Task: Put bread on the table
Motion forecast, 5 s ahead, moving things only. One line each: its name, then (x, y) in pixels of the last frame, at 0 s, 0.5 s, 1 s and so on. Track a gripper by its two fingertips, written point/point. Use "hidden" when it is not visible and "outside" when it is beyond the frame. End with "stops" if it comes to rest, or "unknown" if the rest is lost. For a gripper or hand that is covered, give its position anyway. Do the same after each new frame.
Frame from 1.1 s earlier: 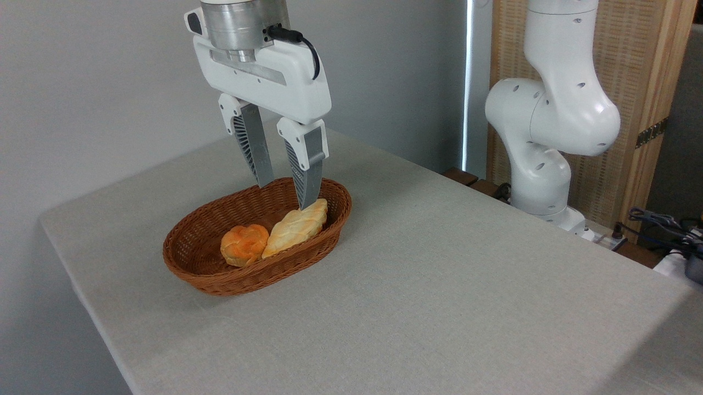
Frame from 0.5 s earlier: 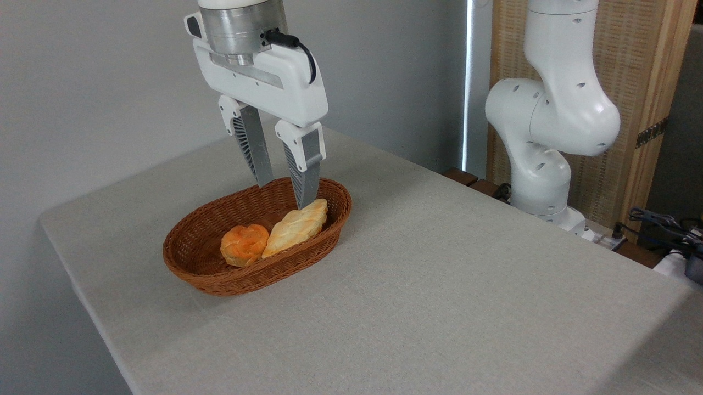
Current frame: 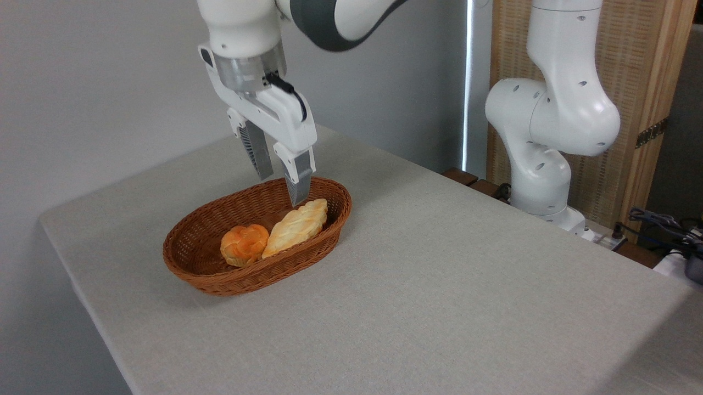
long pale yellow bread: (295, 230) (295, 230) (296, 230) (300, 227) (303, 226) (302, 225) (299, 223) (297, 221) (297, 226) (298, 238) (303, 265)
robot gripper: (265, 179)/(297, 205) (267, 199)/(297, 225) (277, 210)/(304, 235) (285, 216)/(309, 239) (289, 217)/(311, 239) (289, 217)/(309, 237) (287, 214)/(305, 232) (286, 211)/(302, 228) (286, 210)/(302, 227) (286, 216)/(303, 235) (285, 224)/(308, 250)

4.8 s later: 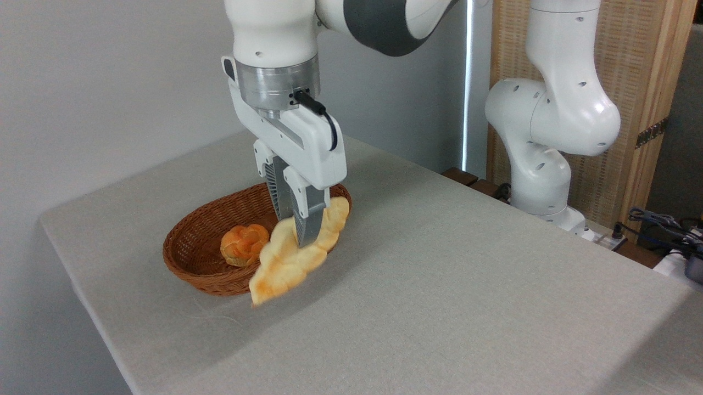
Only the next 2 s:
long pale yellow bread: (299, 250) (309, 287) stops
robot gripper: (286, 225)/(304, 247) (283, 224)/(313, 255) (276, 213)/(307, 242) (268, 203)/(301, 230) (261, 194)/(297, 221)

